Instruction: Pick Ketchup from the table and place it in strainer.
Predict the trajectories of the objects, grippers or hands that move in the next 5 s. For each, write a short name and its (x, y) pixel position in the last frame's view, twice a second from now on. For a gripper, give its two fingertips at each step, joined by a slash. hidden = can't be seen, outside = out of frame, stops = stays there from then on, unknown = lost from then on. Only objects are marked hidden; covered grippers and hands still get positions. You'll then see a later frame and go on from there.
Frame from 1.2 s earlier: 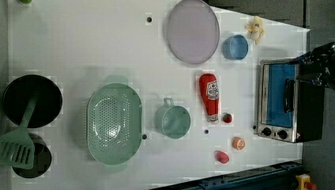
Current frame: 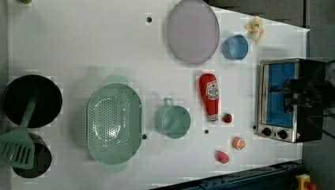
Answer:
red ketchup bottle: (209, 96) (209, 96) (209, 96) (209, 96) (209, 96) (217, 94) (235, 93) (259, 94) (244, 99) (185, 108) (156, 112)
robot gripper: (270, 91)/(270, 88) (243, 93)/(247, 93) (224, 97)/(230, 97) (212, 99)/(219, 99) (205, 100)/(212, 100) (209, 99)/(216, 99) (227, 98)/(233, 98) (249, 97)/(253, 97) (232, 103)/(237, 102) (173, 114)/(181, 113) (147, 117)/(156, 116)

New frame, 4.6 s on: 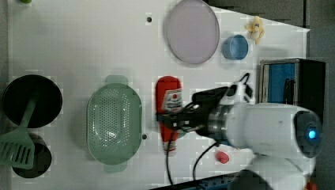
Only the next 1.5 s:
red ketchup bottle: (169, 111) (151, 112) (133, 114) (115, 116)
robot gripper: (157, 118)/(166, 117) (143, 116)/(153, 115) (129, 115)/(139, 114) (116, 113)/(126, 113)

